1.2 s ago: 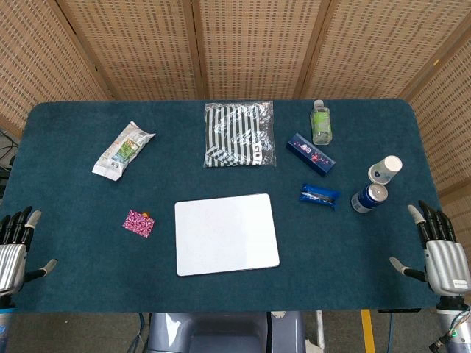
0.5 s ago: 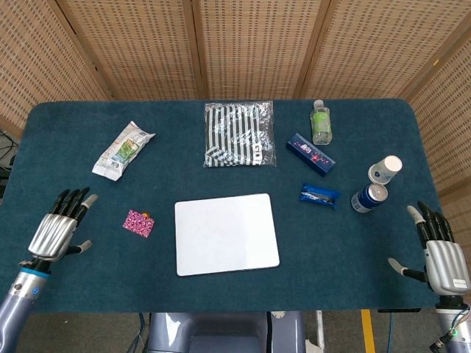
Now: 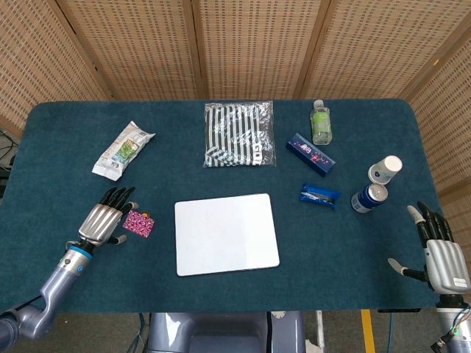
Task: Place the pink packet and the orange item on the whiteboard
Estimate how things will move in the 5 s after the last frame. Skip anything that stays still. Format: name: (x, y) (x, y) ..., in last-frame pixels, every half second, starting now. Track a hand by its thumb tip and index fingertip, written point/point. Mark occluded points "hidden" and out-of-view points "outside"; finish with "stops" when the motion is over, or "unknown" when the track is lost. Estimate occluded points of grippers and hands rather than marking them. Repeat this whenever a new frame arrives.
pink patterned packet: (138, 224) (138, 224) (138, 224) (139, 224) (139, 224) (135, 222) (150, 218) (189, 219) (211, 227) (214, 229) (214, 229)
left robot hand: (126, 237)/(138, 205) (131, 235)/(140, 205) (134, 234)/(142, 205) (134, 234)/(141, 207) (135, 233)/(139, 211) (130, 231)/(135, 209) (144, 226)/(150, 205) (180, 226)/(190, 205) (199, 233)/(220, 197) (167, 228)/(181, 200) (146, 226)/(155, 204)

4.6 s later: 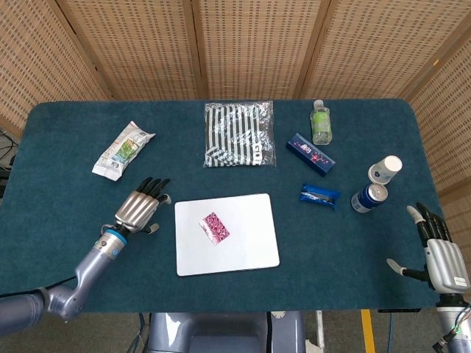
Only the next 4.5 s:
small round orange item: hidden (144, 216) (144, 216) (144, 216) (149, 215) (178, 214) (214, 224) stops
left robot hand: (158, 226)/(169, 201) (143, 226)/(152, 204) (142, 225)/(150, 206) (141, 223)/(148, 207) (147, 221)/(152, 209) (176, 220)/(181, 208) (210, 229)/(218, 218) (212, 230)/(222, 215) (189, 229)/(206, 190) (116, 220)/(118, 172)

